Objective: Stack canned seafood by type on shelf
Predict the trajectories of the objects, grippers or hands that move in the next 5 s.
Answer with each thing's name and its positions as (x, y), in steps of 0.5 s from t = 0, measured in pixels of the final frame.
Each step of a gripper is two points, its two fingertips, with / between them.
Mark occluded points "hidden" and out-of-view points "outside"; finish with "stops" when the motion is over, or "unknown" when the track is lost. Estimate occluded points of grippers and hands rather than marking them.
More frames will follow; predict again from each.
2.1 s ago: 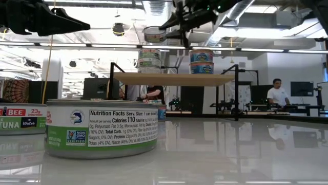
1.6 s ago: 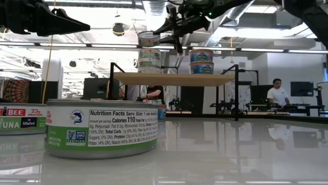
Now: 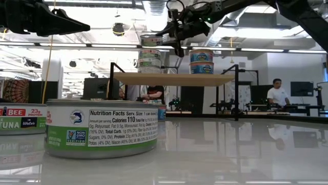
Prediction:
green-label tuna can: (151, 41) (150, 45) (148, 45) (153, 46) (157, 46) (156, 45) stops
robot's left gripper: (89, 28)/(82, 29) (89, 28)/(82, 28) (89, 28)/(81, 28) (89, 28)/(81, 28) (89, 28)/(82, 28) (89, 28)/(82, 28) (89, 28)/(82, 28) (89, 28)/(81, 27) (89, 28)/(81, 27) (88, 34)/(81, 32) (87, 35)/(78, 28)
robot's right gripper: (156, 34)/(158, 43) (154, 40)/(157, 48) (154, 44)/(157, 54) (158, 42)/(160, 52) (161, 40)/(163, 50) (161, 39)/(162, 50) (160, 39)/(162, 52) (158, 43)/(161, 54) (158, 44)/(161, 55) (177, 41)/(182, 49) (173, 20)/(176, 28)

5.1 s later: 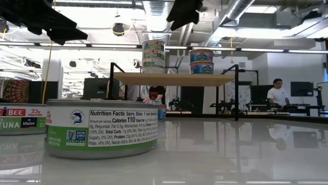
green-label tuna can: (101, 129) (101, 129) (101, 129) (102, 129) (104, 129) (106, 129) (107, 128) (106, 128) (135, 109) (143, 97) (155, 97)
robot's left gripper: (86, 37)/(77, 28) (76, 53)/(62, 40) (87, 30)/(71, 15) (86, 33)/(70, 18) (86, 33)/(70, 18) (83, 32)/(65, 15) (83, 31)/(66, 14) (83, 31)/(66, 14) (81, 31)/(62, 12) (78, 31)/(58, 11) (82, 33)/(65, 16)
robot's right gripper: (169, 22)/(172, 29) (152, 25)/(156, 40) (130, 69)/(142, 83) (137, 103)/(147, 108) (163, 132)/(168, 131) (149, 102)/(156, 105) (143, 97)/(151, 103) (143, 106)/(152, 111) (158, 122)/(160, 123) (181, 129)/(182, 129) (163, 40)/(163, 46)

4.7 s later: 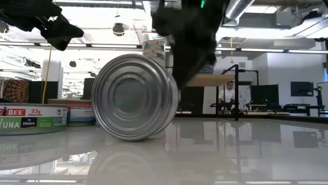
green-label tuna can: (135, 97) (168, 97) (200, 98) (211, 85) (153, 36) (135, 19) (144, 25) (155, 34) stops
robot's left gripper: (81, 32)/(62, 14) (85, 33)/(71, 17) (86, 34)/(72, 16) (86, 33)/(72, 16) (91, 26)/(76, 12) (88, 13)/outside (90, 13)/outside (86, 14)/(72, 0) stops
robot's right gripper: (174, 95)/(175, 95) (166, 14)/(163, 37) (217, 108)/(203, 106) (222, 94)/(211, 91) (146, 22)/(145, 15) (138, 23)/(137, 16) (147, 26)/(146, 18) (155, 36)/(155, 29) (156, 39)/(155, 31) (154, 37)/(153, 26) (157, 38)/(157, 28)

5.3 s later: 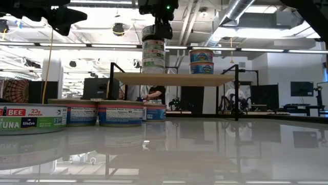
robot's left gripper: (85, 16)/(72, 2) (85, 16)/(71, 3) (85, 16)/(71, 3) (85, 16)/(71, 2) (84, 15)/(69, 1) (84, 16)/(69, 2) (84, 16)/(69, 2) (84, 16)/(69, 2) (84, 18)/(69, 4) (84, 18)/(69, 4) (83, 21)/(69, 8)
robot's right gripper: (156, 38)/(156, 28) (156, 39)/(155, 28) (158, 34)/(158, 24) (159, 36)/(159, 26) (161, 38)/(161, 31) (161, 38)/(161, 30) (159, 29)/(159, 21) (139, 27)/(139, 18) (138, 32)/(138, 24) (141, 35)/(141, 27) (132, 21)/(133, 14)

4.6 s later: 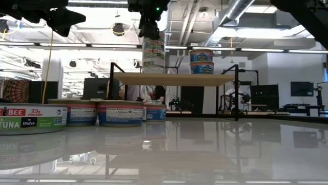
robot's left gripper: (84, 18)/(69, 4) (82, 26)/(67, 15) (81, 43)/(70, 32) (83, 44)/(75, 32) (88, 52)/(82, 41) (90, 48)/(84, 36) (90, 48)/(83, 36) stops
robot's right gripper: (141, 35)/(141, 27) (134, 20)/(136, 14) (138, 52)/(142, 55) (136, 60)/(141, 61) (128, 87)/(135, 86) (138, 102)/(143, 100) (135, 96)/(141, 96) (141, 101)/(150, 106) (143, 83)/(152, 87) (137, 97)/(144, 99) (151, 108)/(158, 109)

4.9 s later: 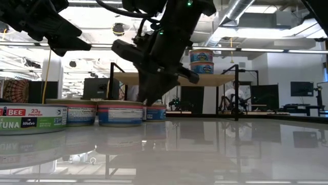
blue and pink salmon can: (120, 114) (126, 110) (132, 106) (136, 104) (135, 104) (138, 98) (156, 63) (187, 12) (201, 31) (204, 40) (202, 41)
robot's right gripper: (143, 105)/(151, 106) (169, 126)/(176, 125) (165, 88)/(169, 87) (135, 70)/(150, 70) (121, 92)/(147, 88) (130, 101)/(142, 96) (155, 53)/(160, 44) (192, 14)/(191, 2) (206, 36)/(203, 26) (208, 45)/(204, 37) (206, 47)/(202, 37)

